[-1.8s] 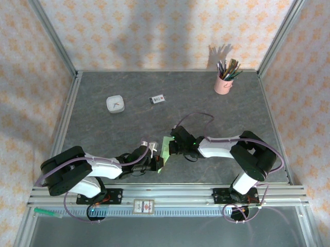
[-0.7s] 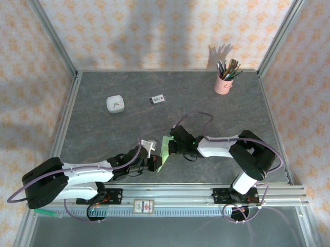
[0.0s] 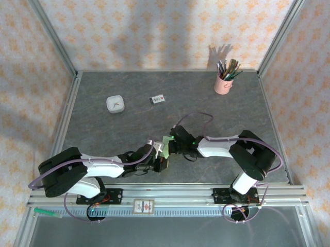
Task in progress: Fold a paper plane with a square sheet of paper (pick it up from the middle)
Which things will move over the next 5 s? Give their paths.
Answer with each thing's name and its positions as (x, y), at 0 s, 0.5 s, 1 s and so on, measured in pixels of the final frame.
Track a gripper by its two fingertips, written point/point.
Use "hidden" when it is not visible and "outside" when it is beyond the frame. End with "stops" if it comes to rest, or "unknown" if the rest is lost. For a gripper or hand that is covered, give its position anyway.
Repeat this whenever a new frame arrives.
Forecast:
robot's left gripper: (168, 162)/(168, 163) (165, 162)/(165, 162) (164, 163)/(164, 164) (163, 164)/(164, 164) (162, 167)/(163, 167) (159, 172)/(159, 172) (165, 161)/(165, 161) (163, 160)/(163, 160) stops
robot's right gripper: (171, 147)/(171, 147) (171, 147)/(171, 147) (171, 147)/(171, 147) (171, 147)/(171, 147) (171, 147)/(171, 147) (171, 147)/(171, 147) (171, 146)/(171, 146) (171, 146)/(171, 146) (170, 146)/(171, 146) (168, 143)/(170, 143) (165, 154)/(166, 154)

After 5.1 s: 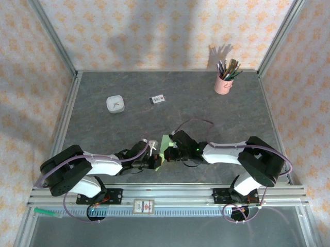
robot's left gripper: (162, 161)/(162, 161) (161, 161)/(162, 161) (161, 161)/(162, 161) (162, 160)/(162, 160) (162, 159)/(162, 159) (162, 158)/(162, 158) (162, 158)/(162, 158) (163, 157)/(164, 157) (156, 141)/(161, 141) (145, 141)/(151, 139) (149, 144)/(155, 143)
robot's right gripper: (165, 155)/(165, 155) (164, 156)/(164, 156) (165, 154)/(165, 154) (165, 151)/(165, 151) (167, 146)/(167, 146) (170, 140)/(170, 140) (175, 133)/(175, 133) (182, 126)/(182, 126) (174, 133)/(182, 135) (165, 137)/(175, 139) (175, 143)/(178, 144)

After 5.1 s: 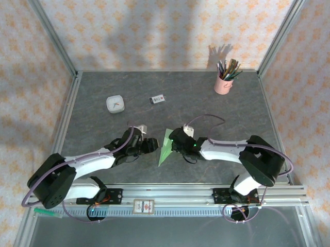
green paper plane: (167, 145) (169, 147) (169, 146) (167, 142) (162, 135) (161, 133) (162, 133) (162, 133) (161, 132) (157, 131) (157, 130)
robot's left gripper: (152, 145)/(158, 143) (164, 143)/(169, 142) (165, 143)/(170, 143) (169, 143)/(170, 143) (159, 126)/(159, 126) (158, 128)/(159, 128) (158, 129)/(162, 129) (158, 129)/(165, 129) (154, 128)/(164, 128) (153, 124)/(165, 124) (148, 115)/(161, 114)
robot's right gripper: (176, 143)/(178, 144) (178, 146)/(180, 147) (178, 146)/(180, 147) (179, 145)/(181, 146) (186, 131)/(192, 134) (187, 129)/(194, 132) (186, 132)/(194, 134) (186, 132)/(194, 134) (186, 132)/(194, 135) (186, 133)/(194, 135) (188, 122)/(198, 124)

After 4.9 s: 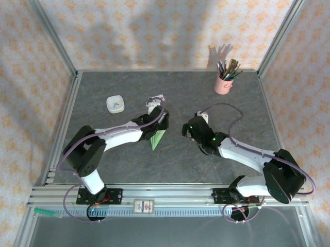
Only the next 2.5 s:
robot's left gripper: (151, 119)/(164, 118) (104, 105)/(122, 98) (87, 123)/(105, 116) (90, 119)/(107, 114) (89, 116)/(107, 111) (90, 116)/(108, 111)
robot's right gripper: (186, 127)/(195, 129) (210, 105)/(229, 112) (231, 117)/(249, 125) (228, 114)/(245, 120) stops

